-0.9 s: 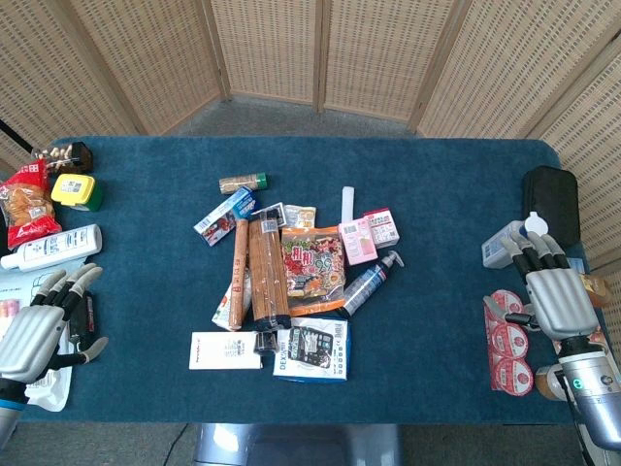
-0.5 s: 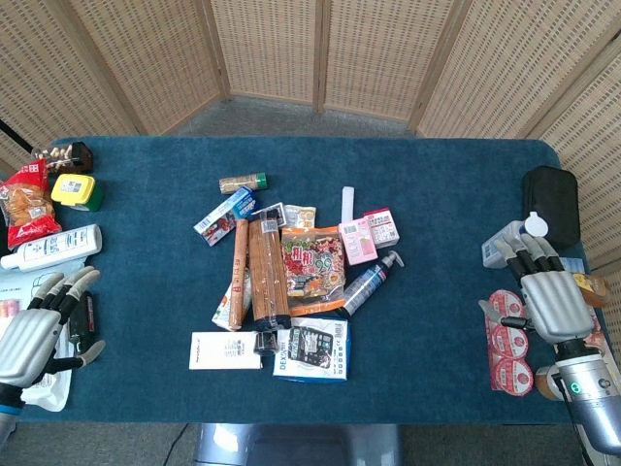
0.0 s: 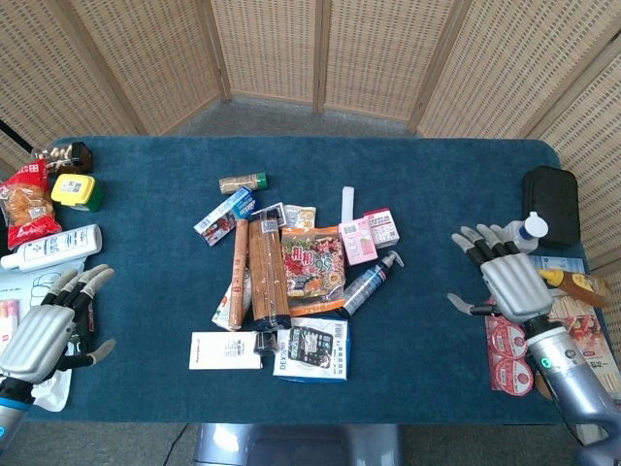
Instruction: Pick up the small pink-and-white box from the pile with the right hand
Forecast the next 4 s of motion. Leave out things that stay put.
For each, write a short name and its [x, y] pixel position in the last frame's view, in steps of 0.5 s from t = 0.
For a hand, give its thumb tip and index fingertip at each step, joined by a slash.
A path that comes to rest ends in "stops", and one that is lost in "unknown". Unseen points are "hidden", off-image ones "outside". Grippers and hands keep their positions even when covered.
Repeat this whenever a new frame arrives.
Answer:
small pink-and-white box: [381, 228] [381, 228] [381, 228] [381, 228] [381, 228] [381, 228] [387, 230] [396, 226] [405, 213]
dark pump bottle: [368, 284] [368, 284] [368, 284] [368, 284] [368, 284] [370, 285] [372, 283] [377, 278] [381, 280]
right robot hand: [448, 295]/[453, 236] [403, 269]/[398, 212] [376, 247]/[368, 195] [378, 249]/[365, 201] [385, 260]/[371, 208] [389, 259]/[369, 208] [392, 256]/[374, 211] [398, 249]/[383, 206] [408, 235]/[391, 190]

